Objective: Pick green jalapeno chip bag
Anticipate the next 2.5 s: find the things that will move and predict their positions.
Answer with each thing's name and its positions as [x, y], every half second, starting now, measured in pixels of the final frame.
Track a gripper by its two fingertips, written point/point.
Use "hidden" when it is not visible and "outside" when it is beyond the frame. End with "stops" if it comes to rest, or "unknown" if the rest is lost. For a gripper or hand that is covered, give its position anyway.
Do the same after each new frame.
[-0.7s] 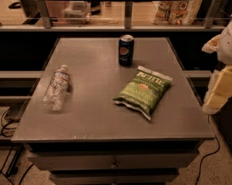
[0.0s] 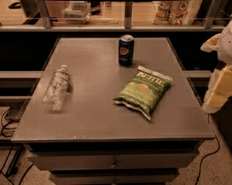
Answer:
green jalapeno chip bag: [144, 92] [144, 92] [144, 92] [144, 92] [144, 92] [144, 84]
robot gripper: [207, 111]/[202, 48] [187, 112]/[184, 54] [167, 114]/[166, 60] [151, 110]/[154, 64] [142, 111]/[144, 73] [144, 98]/[144, 79]

